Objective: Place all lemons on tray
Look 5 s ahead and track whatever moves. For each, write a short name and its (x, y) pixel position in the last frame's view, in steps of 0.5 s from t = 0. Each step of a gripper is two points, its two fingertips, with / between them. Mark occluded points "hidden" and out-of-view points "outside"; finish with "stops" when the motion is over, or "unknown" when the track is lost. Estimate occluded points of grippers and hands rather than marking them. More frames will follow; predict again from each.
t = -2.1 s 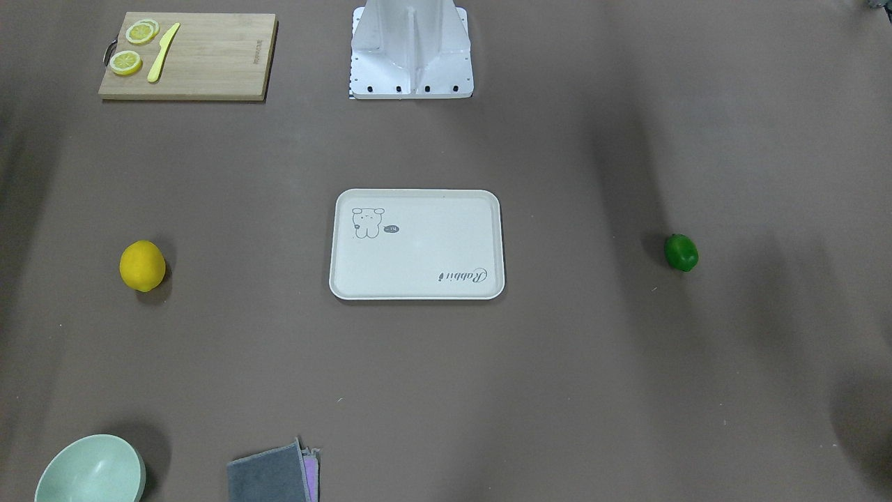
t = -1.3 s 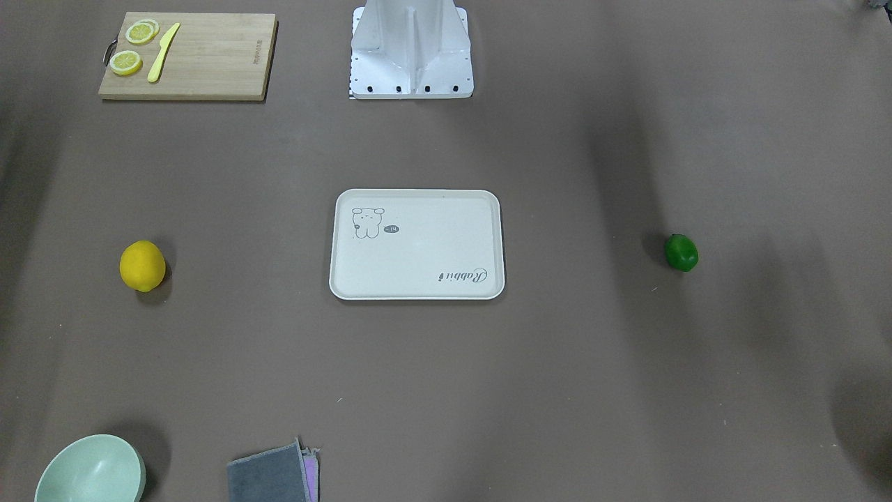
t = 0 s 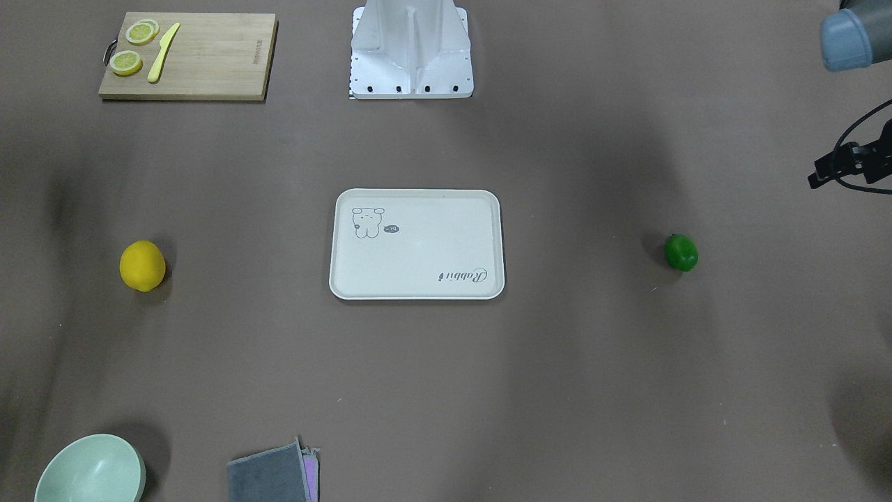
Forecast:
yellow lemon: (142, 266) (142, 266) (142, 266) (142, 266) (142, 266) (142, 266) (148, 264) (171, 264) (237, 271) (303, 277) (339, 273)
green lemon: (680, 252) (680, 252) (680, 252) (680, 252) (680, 252) (680, 252) (682, 252) (684, 250) (686, 240) (689, 231) (662, 219)
robot's left gripper: (870, 178)/(817, 182) (792, 190)/(741, 196) (737, 199)/(688, 205) (728, 214)/(679, 218) (721, 229)/(674, 233) (710, 234)/(665, 239) (705, 240)/(665, 244) (692, 244)/(670, 246) (686, 237)/(664, 239) (698, 219)/(674, 221) (690, 203)/(663, 206)
robot's right gripper: outside (69, 259)/(8, 273) (127, 262)/(71, 278) (153, 261)/(100, 277) (168, 261)/(116, 278) (170, 261)/(120, 276) (167, 260)/(133, 271) (202, 244)/(169, 263) (262, 244)/(236, 273) (327, 262)/(310, 297) (359, 252)/(346, 286)

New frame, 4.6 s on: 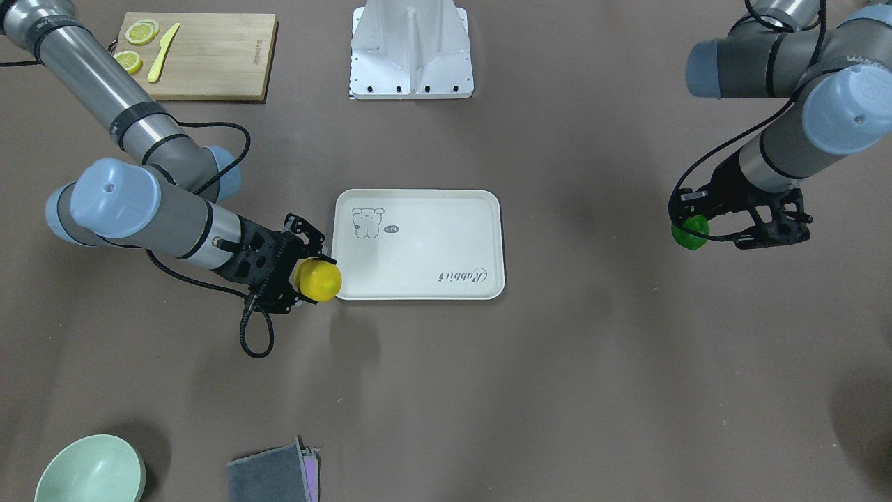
yellow lemon: (318, 279) (345, 272) (372, 264) (385, 261) stops
green lemon: (690, 229) (653, 216) (617, 203) (573, 202) (522, 215) (489, 226) (473, 236) stops
robot's left gripper: (699, 216)/(674, 218) (685, 199)/(658, 202) (644, 185)/(616, 190) (579, 180)/(552, 187) (521, 198)/(497, 206) (493, 215)/(471, 224) (482, 224)/(461, 232) (480, 223)/(456, 233) (500, 219)/(455, 235) (608, 221)/(560, 231) (731, 222)/(682, 229)
robot's right gripper: (338, 263)/(322, 298) (364, 247)/(351, 281) (372, 234)/(359, 269) (366, 230)/(349, 278) (329, 244)/(304, 294) (271, 224)/(237, 271) (207, 193)/(167, 232) (122, 217)/(72, 247) (4, 242)/outside outside outside

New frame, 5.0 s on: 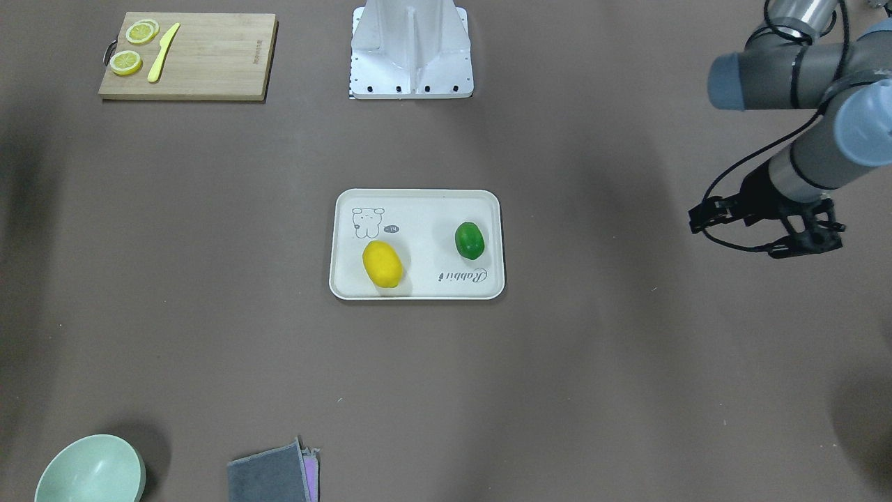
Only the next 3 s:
robot's left gripper: (739, 222)/(690, 228) (863, 204)/(814, 207) outside/(876, 178) outside outside outside outside

